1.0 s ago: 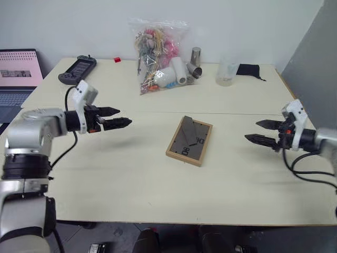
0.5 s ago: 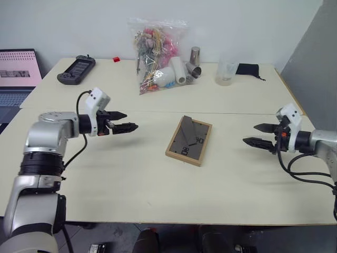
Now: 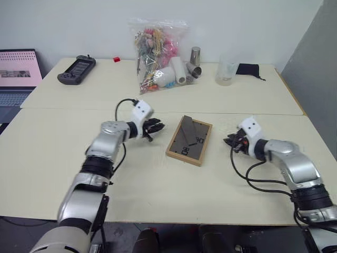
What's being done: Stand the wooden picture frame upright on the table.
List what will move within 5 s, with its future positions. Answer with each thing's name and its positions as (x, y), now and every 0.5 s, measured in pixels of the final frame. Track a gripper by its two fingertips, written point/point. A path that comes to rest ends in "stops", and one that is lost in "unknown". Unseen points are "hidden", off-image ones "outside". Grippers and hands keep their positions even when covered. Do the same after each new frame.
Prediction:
wooden picture frame: (189, 142) (187, 141) (182, 147) (180, 153) (179, 155) (178, 155) (175, 155) (166, 155) (167, 154) (166, 134) (163, 119)
left gripper: (165, 125)/(161, 121) (176, 125)/(174, 126) (167, 138)/(166, 139) (163, 146)/(161, 147) (154, 155)/(153, 153) (155, 161)/(152, 159) (160, 163)/(156, 163) (164, 165)/(157, 166) (164, 164)/(160, 165) (162, 144)/(160, 146) (160, 131)/(158, 133)
right gripper: (223, 140)/(227, 136) (206, 140)/(207, 141) (201, 145)/(202, 145) (198, 148)/(199, 148) (200, 150)/(202, 151) (198, 153)/(199, 153) (194, 153)/(195, 154) (184, 154)/(185, 155) (183, 154)/(184, 155) (193, 143)/(195, 141) (178, 121)/(187, 110)

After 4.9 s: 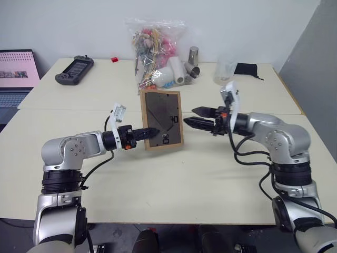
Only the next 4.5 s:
wooden picture frame: (162, 119) (164, 117) (165, 120) (172, 130) (180, 140) (180, 143) (181, 143) (180, 137) (179, 127) (177, 118)
left gripper: (160, 131)/(157, 133) (162, 130)/(158, 132) (162, 133)/(159, 135) (168, 140)/(165, 142) (173, 148)/(170, 150) (173, 149)/(170, 152) (172, 149)/(168, 153) (163, 145)/(156, 145) (158, 139)/(146, 134) (153, 134)/(137, 122)
right gripper: (183, 120)/(191, 110) (156, 124)/(168, 109) (161, 132)/(170, 113) (183, 122)/(186, 125) (204, 113)/(201, 136) (194, 119)/(194, 137) (190, 126)/(192, 138) (187, 129)/(190, 136) (182, 131)/(186, 132) (177, 134)/(182, 129)

